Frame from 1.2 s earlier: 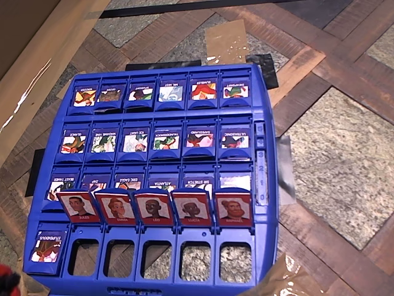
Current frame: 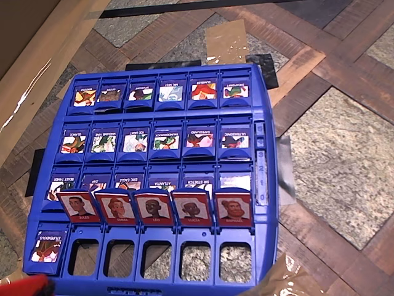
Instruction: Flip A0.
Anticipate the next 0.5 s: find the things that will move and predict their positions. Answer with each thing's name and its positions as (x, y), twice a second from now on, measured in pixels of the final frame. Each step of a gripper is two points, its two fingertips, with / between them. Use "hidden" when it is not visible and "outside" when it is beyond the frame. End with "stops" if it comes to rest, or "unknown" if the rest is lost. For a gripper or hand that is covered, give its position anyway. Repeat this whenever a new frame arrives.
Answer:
red gripper: (50, 280)/(54, 284) (65, 265)/(69, 268)

